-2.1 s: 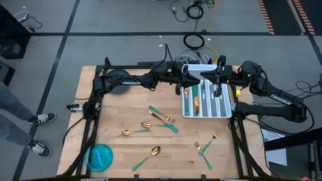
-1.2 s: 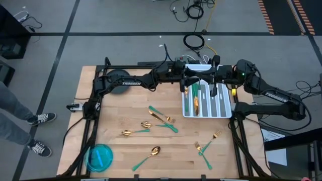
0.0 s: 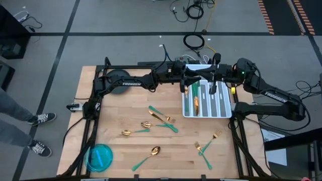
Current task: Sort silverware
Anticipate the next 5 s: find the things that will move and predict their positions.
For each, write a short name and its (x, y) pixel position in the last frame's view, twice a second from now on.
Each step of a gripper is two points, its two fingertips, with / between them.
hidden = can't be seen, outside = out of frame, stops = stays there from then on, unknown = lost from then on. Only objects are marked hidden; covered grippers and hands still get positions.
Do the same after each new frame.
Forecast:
green-handled gold fork: (198, 78) (199, 79) (197, 77) (200, 86) (204, 95) (206, 98) (206, 94) (211, 83) (211, 74) (214, 76) (214, 76)
robot's left gripper: (201, 74)/(202, 79) (201, 76)/(201, 77) (199, 73)/(199, 73) (197, 80)/(197, 80) (200, 94)/(200, 94) (209, 101)/(209, 101) (207, 103)/(207, 103) (216, 83)/(216, 83) (215, 68)/(215, 68) (217, 75)/(217, 75) (217, 77)/(217, 77)
robot's right gripper: (196, 71)/(196, 71) (196, 69)/(196, 69) (197, 70)/(200, 62) (215, 62)/(219, 52) (217, 61)/(221, 52) (216, 63)/(219, 54) (215, 65)/(219, 56) (215, 69)/(218, 61) (225, 72)/(229, 64) (214, 75)/(217, 67) (214, 74)/(216, 68)

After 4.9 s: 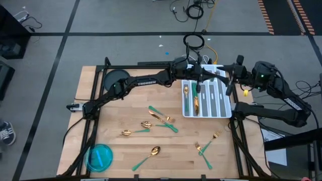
green-handled gold fork: (214, 76) (213, 76) (211, 75) (211, 76) (213, 78) (210, 84) (209, 94) (210, 100) (209, 101) stops
robot's left gripper: (217, 76)/(217, 76) (216, 75)/(216, 75) (210, 70)/(211, 75) (203, 76)/(204, 80) (198, 65)/(196, 71) (186, 72)/(183, 79) (171, 73)/(168, 80) (165, 67)/(162, 75) (163, 60)/(160, 68) (159, 52)/(158, 59) (158, 46)/(157, 53)
robot's right gripper: (213, 74)/(216, 68) (214, 70)/(214, 70) (211, 70)/(211, 70) (214, 70)/(214, 70) (208, 75)/(208, 75) (204, 89)/(204, 89) (205, 102)/(205, 102) (204, 106)/(204, 106) (204, 107)/(204, 107) (204, 102)/(204, 102) (204, 109)/(204, 109)

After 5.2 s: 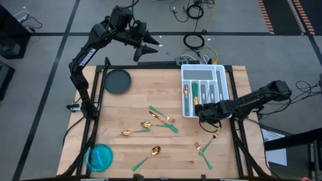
robot's left gripper: (158, 44)/(157, 52) (160, 41)/(159, 49) (158, 40)/(157, 48) (155, 34)/(155, 41) (154, 34)/(154, 42) (154, 34)/(154, 42) (154, 35)/(155, 42) (154, 34)/(155, 42) (154, 34)/(155, 40) (161, 60)/(159, 65) (178, 121)/(174, 126)
robot's right gripper: (204, 106)/(204, 106) (203, 105)/(203, 105) (200, 108)/(200, 108) (203, 111)/(203, 111) (204, 106)/(204, 106) (208, 107)/(208, 107) (205, 108)/(205, 108) (203, 110)/(201, 109) (203, 102)/(199, 100) (201, 92)/(201, 86) (217, 98)/(218, 92)

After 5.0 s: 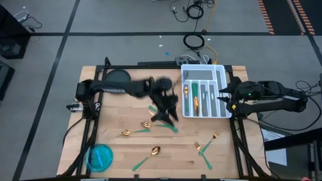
robot's left gripper: (178, 121)/(174, 126) (182, 121)/(180, 121) (187, 79)/(184, 79) (122, 57)/(116, 65) (139, 78)/(140, 81) (154, 97)/(156, 101) (163, 103)/(164, 110) (164, 109)/(164, 116) (166, 110)/(165, 117) (165, 115)/(165, 118) (169, 113)/(169, 113)
robot's right gripper: (217, 98)/(218, 92) (215, 97)/(216, 91) (215, 97)/(216, 91) (213, 99)/(214, 93) (209, 100)/(210, 94) (204, 104)/(204, 98) stops

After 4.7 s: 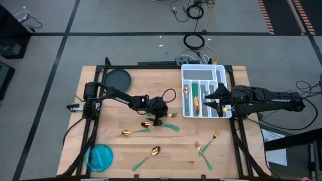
green-handled gold fork: (162, 115) (166, 111) (174, 90) (180, 80) (182, 78) (182, 78) (181, 80) (198, 78) (209, 80) (210, 89) (208, 104)
robot's left gripper: (165, 116)/(165, 117) (171, 111)/(171, 111) (181, 87)/(181, 87) (186, 74)/(187, 75) (187, 74)/(187, 75) (187, 74)/(187, 74) (184, 70)/(187, 77) (180, 65)/(185, 75) (170, 56)/(178, 65) (150, 49)/(159, 58) (137, 48)/(145, 57)
robot's right gripper: (204, 103)/(204, 98) (203, 102)/(204, 97) (200, 95)/(202, 90) (196, 79)/(201, 73) (192, 73)/(196, 68) (193, 68)/(193, 67) (192, 69)/(192, 69) (201, 67)/(201, 67) (207, 74)/(207, 74) (202, 101)/(202, 101) (204, 114)/(204, 114)

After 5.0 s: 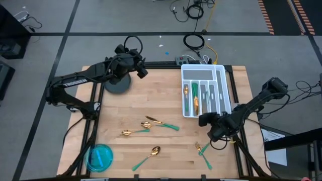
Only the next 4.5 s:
robot's left gripper: (137, 48)/(145, 57) (135, 48)/(143, 56) (135, 47)/(143, 56) (135, 47)/(143, 56) (133, 46)/(141, 54) (150, 63)/(154, 72) (165, 108)/(163, 118) (172, 117)/(170, 127) (174, 122)/(171, 131) (176, 123)/(174, 131)
robot's right gripper: (204, 114)/(204, 114) (207, 111)/(207, 111) (204, 113)/(204, 113) (205, 114)/(204, 114) (206, 111)/(202, 110) (204, 101)/(203, 96) (214, 93)/(217, 86) (209, 105)/(211, 99) (207, 109)/(208, 103) (206, 109)/(208, 103)

